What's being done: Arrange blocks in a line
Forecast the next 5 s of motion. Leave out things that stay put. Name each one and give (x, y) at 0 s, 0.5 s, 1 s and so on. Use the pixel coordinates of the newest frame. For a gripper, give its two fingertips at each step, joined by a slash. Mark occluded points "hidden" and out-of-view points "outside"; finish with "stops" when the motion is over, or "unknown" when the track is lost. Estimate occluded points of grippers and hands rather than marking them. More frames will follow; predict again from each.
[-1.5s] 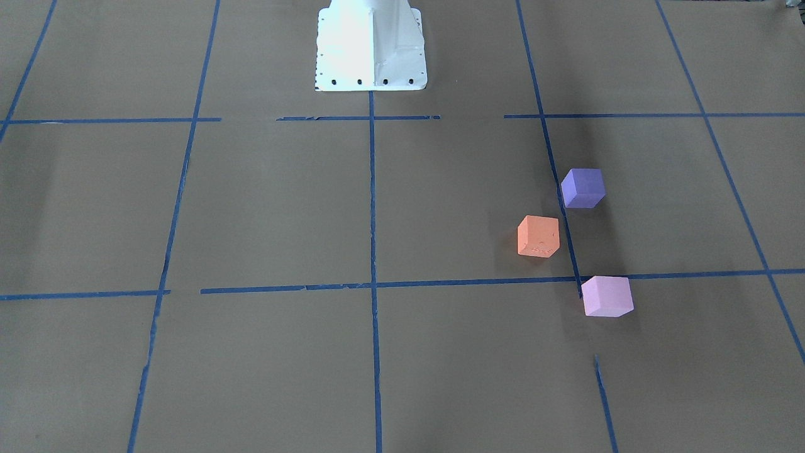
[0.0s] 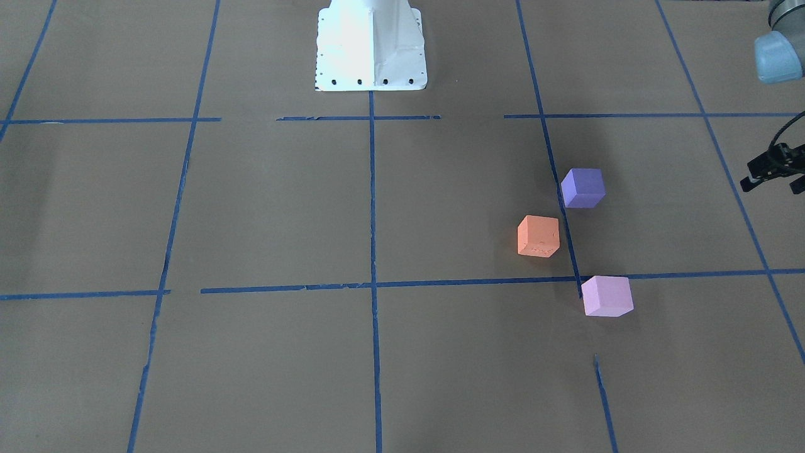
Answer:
orange block: (538, 237) (538, 237) (538, 237) (538, 237) (538, 237) (538, 237) (538, 237) (538, 237) (550, 235) (580, 232) (610, 229)
robot's left gripper: (792, 187)/(747, 185) (688, 213)/(642, 208) (599, 218)/(555, 210) (572, 225)/(529, 216) (569, 225)/(527, 221) (565, 228)/(524, 225) (560, 231)/(519, 228) (553, 233)/(514, 229) (545, 233)/(516, 230) (564, 231)/(537, 230) (620, 224)/(592, 223)

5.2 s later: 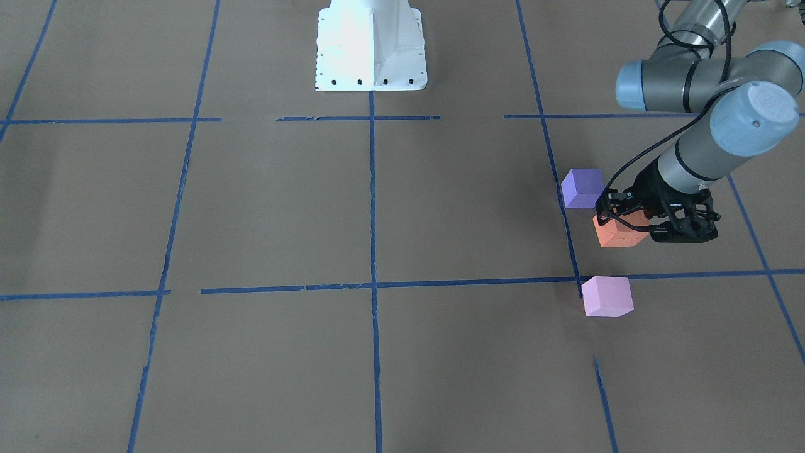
orange block: (620, 228) (612, 232) (604, 237) (600, 239) stops
robot's left gripper: (627, 221)/(599, 220) (626, 225)/(599, 225) (612, 232)/(586, 232) (606, 233)/(580, 233) (605, 235)/(580, 234) (608, 235)/(576, 234) (615, 234)/(574, 233) (618, 232)/(577, 230) (633, 229)/(590, 228) (694, 224)/(647, 222) outside/(780, 201)

